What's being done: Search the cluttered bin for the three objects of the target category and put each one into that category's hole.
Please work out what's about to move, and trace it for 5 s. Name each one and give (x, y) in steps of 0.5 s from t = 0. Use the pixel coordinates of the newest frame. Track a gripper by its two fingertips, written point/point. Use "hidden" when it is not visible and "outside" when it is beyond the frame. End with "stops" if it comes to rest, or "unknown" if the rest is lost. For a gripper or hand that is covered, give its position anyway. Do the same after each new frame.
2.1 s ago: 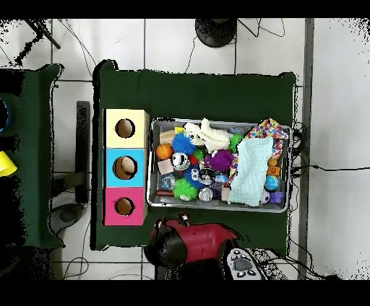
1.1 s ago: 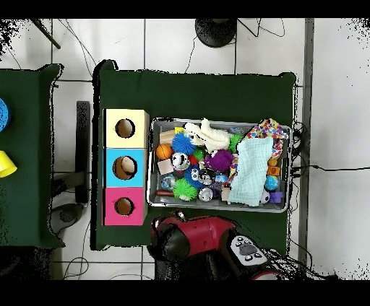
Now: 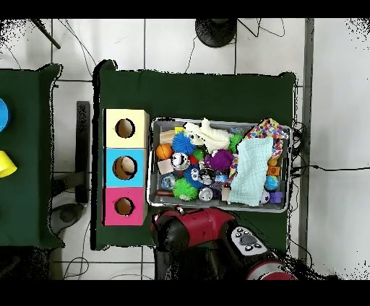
gripper: (163, 211)/(173, 207) (161, 211)/(171, 207) (162, 211)/(172, 207) (163, 212)/(173, 207) (165, 204)/(175, 200) (166, 186)/(177, 181) (168, 178)/(179, 174) (166, 178)/(176, 174) (164, 183)/(174, 179) (165, 185)/(174, 180) (166, 181)/(176, 176)

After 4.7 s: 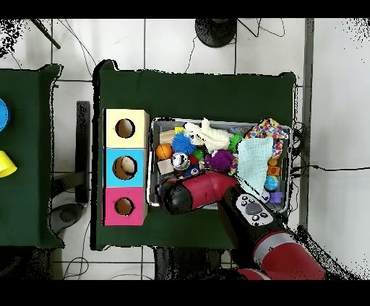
gripper: (165, 184)/(175, 179) (166, 179)/(176, 175) (166, 178)/(174, 174) (167, 178)/(175, 173) (174, 174)/(174, 174) (177, 172)/(177, 172) (178, 170)/(178, 170) (171, 171)/(171, 171) (145, 172)/(145, 172) (126, 180)/(126, 180) (125, 175)/(125, 175)

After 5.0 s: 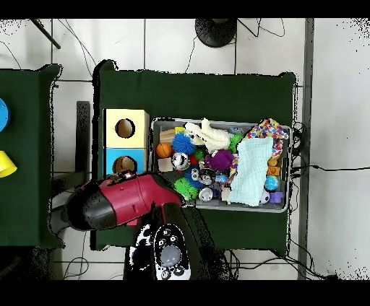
gripper: (125, 175)/(125, 175) (125, 167)/(125, 167) (125, 160)/(125, 160) (122, 163)/(133, 158) (122, 162)/(133, 157) (122, 160)/(133, 155) (124, 157)/(136, 152) (125, 159)/(137, 154) (126, 158)/(137, 154) (129, 159)/(140, 155) (129, 159)/(140, 155)

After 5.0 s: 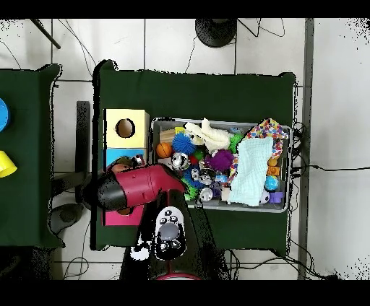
gripper: (130, 158)/(140, 154) (132, 158)/(142, 154) (133, 158)/(143, 154) (133, 158)/(144, 154) (133, 159)/(144, 154) (133, 159)/(144, 155) (138, 157)/(149, 153) (149, 147)/(160, 144) (165, 140)/(177, 138) (187, 142)/(200, 141) (195, 136)/(208, 134)

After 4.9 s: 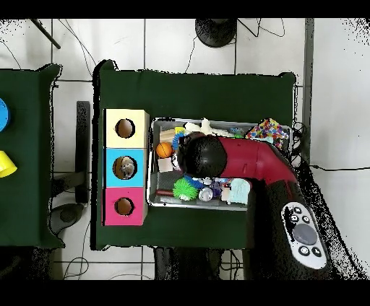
gripper: (194, 138)/(207, 137) (200, 128)/(212, 125) (205, 119)/(217, 114) (212, 107)/(224, 100) (219, 97)/(231, 91) (219, 93)/(230, 87) (219, 93)/(231, 87) (224, 92)/(235, 87) (225, 93)/(236, 87) stops

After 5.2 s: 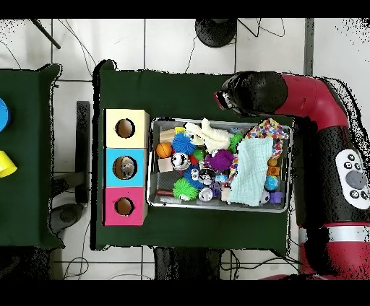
gripper: (226, 95)/(237, 88) (228, 95)/(238, 89) (231, 100)/(242, 94) (232, 107)/(242, 100) (235, 106)/(245, 99) (238, 104)/(248, 97) (241, 106)/(251, 99) (243, 106)/(253, 99) (243, 107)/(253, 100) (242, 110)/(252, 103) (240, 115)/(250, 108)

